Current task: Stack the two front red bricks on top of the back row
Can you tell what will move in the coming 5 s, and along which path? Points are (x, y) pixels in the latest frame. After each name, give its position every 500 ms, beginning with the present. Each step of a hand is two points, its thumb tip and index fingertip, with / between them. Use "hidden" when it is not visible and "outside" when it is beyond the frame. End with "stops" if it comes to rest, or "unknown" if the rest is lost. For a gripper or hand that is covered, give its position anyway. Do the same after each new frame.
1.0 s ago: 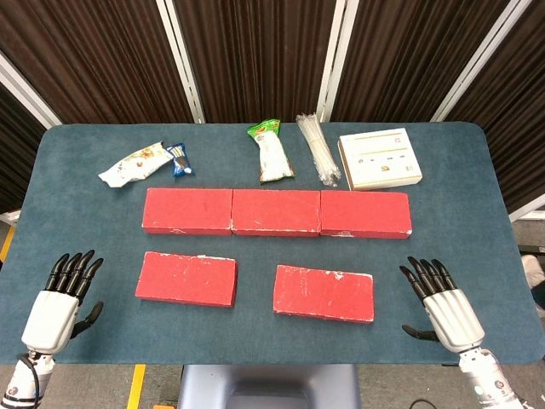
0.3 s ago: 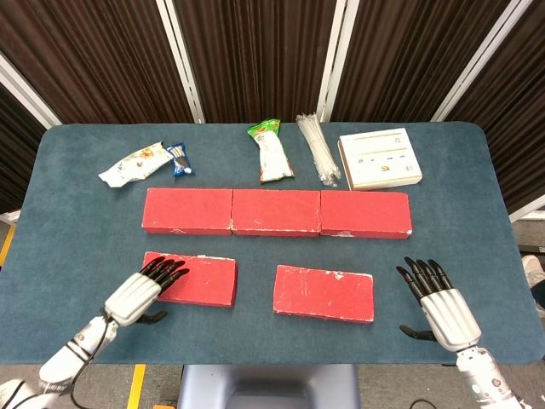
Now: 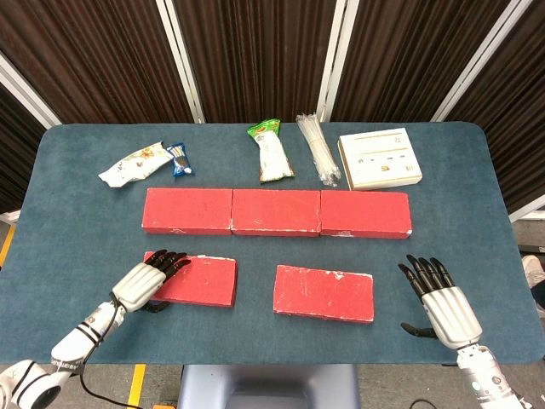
red brick: (186, 279) (190, 276) (195, 274) (195, 250) (201, 206) (223, 203) stops
left robot hand: (169, 302)/(190, 261) (171, 296)/(191, 254) (175, 295)/(192, 250) (174, 274)/(188, 225) (185, 232)/(193, 182) (207, 225)/(218, 179) (211, 227)/(223, 182) (210, 228)/(222, 183) (210, 227)/(223, 184) (208, 229)/(223, 188) (184, 248)/(198, 204)
right robot hand: (402, 324)/(399, 264) (400, 325)/(398, 265) (399, 325)/(397, 266) (401, 326)/(398, 267) (403, 322)/(402, 262) (405, 317)/(404, 257) (407, 317)/(406, 257) (408, 316)/(408, 256) (408, 315)/(409, 256) (406, 315)/(407, 256) (389, 322)/(386, 263)

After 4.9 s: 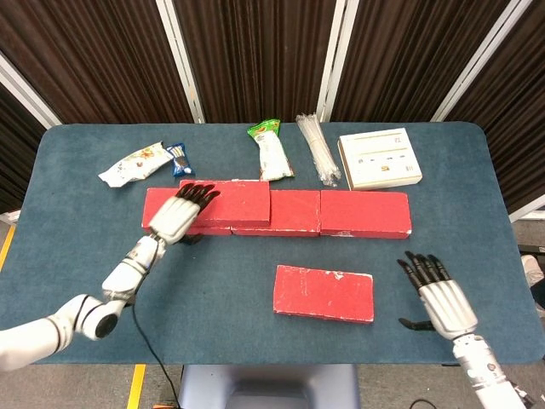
red brick: (324, 294) (324, 294) (323, 294) (323, 294) (319, 259) (326, 208) (326, 198) (319, 203) stops
left robot hand: (203, 235)/(219, 193) (126, 285)/(133, 239) (111, 289)/(114, 242) (107, 287)/(110, 239) (107, 286)/(109, 240) (104, 284)/(106, 238) stops
right robot hand: (399, 320)/(398, 260) (354, 329)/(344, 272) (330, 322)/(320, 267) (320, 319)/(313, 267) (319, 285)/(310, 233) (326, 232)/(314, 181) (324, 219)/(313, 171) (318, 224)/(307, 178) stops

